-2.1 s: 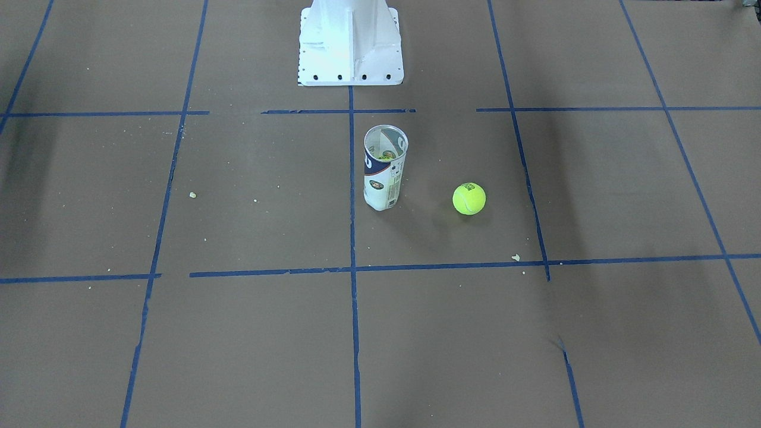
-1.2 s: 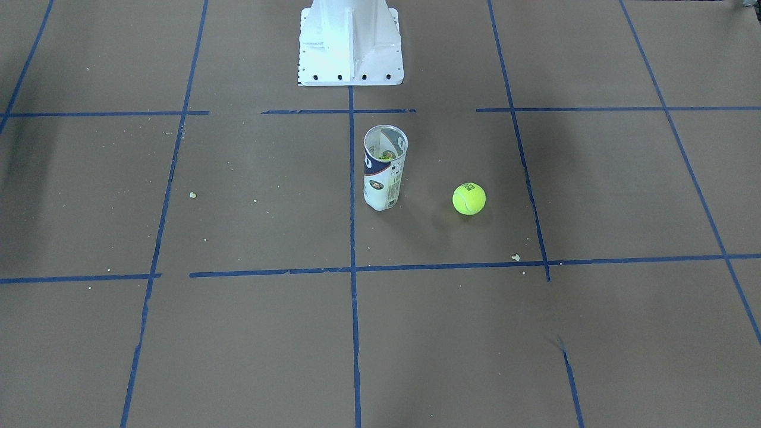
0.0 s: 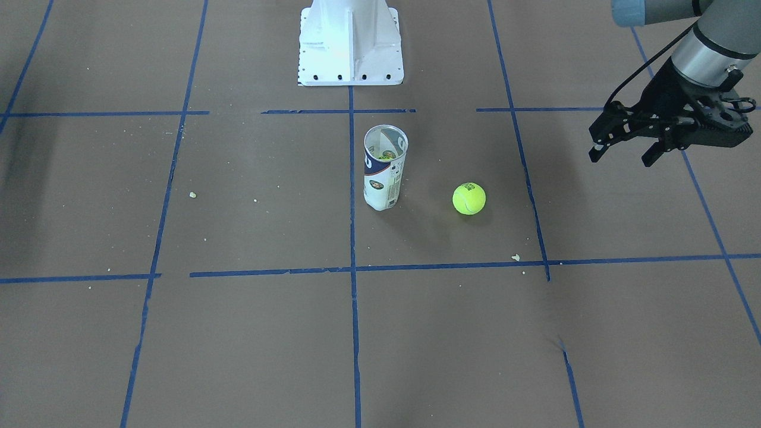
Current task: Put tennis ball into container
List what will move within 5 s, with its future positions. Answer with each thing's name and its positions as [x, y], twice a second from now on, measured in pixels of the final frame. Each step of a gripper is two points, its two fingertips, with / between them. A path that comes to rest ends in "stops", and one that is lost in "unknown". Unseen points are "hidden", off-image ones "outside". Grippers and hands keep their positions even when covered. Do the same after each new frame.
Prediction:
yellow-green tennis ball: [468, 199] [468, 199] [468, 199] [468, 199] [468, 199] [468, 199] [468, 199] [468, 199] [468, 199] [474, 194] [487, 169]
robot's left gripper: [637, 168]/[588, 163] [562, 178]/[515, 174] [522, 185]/[478, 187] [510, 194]/[468, 197] [497, 195]/[456, 198] [486, 192]/[447, 195] [484, 197]/[445, 200] [487, 202]/[448, 205] [485, 205]/[449, 207] [483, 206]/[456, 207] [513, 175]/[481, 180]

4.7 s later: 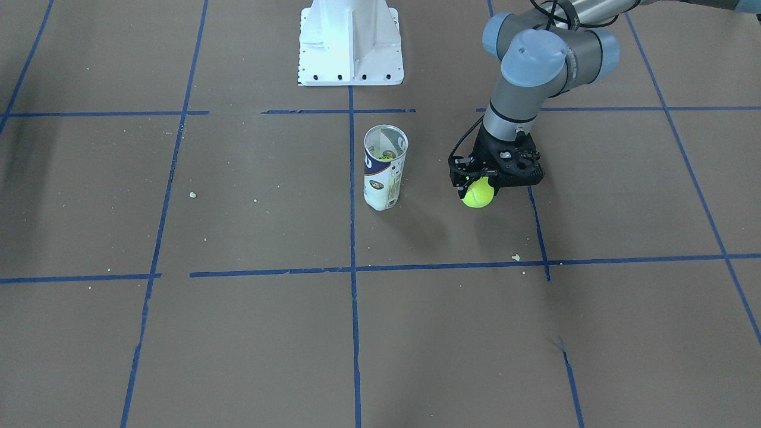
yellow-green tennis ball: [477, 191] [493, 157] [505, 125] [464, 123] [424, 120] [394, 123] [389, 137] [384, 150] stops
robot's left gripper: [491, 197]/[462, 199] [523, 164]/[490, 168] [524, 126]/[488, 130] [461, 114]/[425, 118] [413, 119]/[377, 124] [408, 133]/[372, 139] [412, 134]/[368, 140] [416, 130]/[365, 136] [467, 144]/[415, 144] [649, 197]/[591, 193] outside/[751, 179]

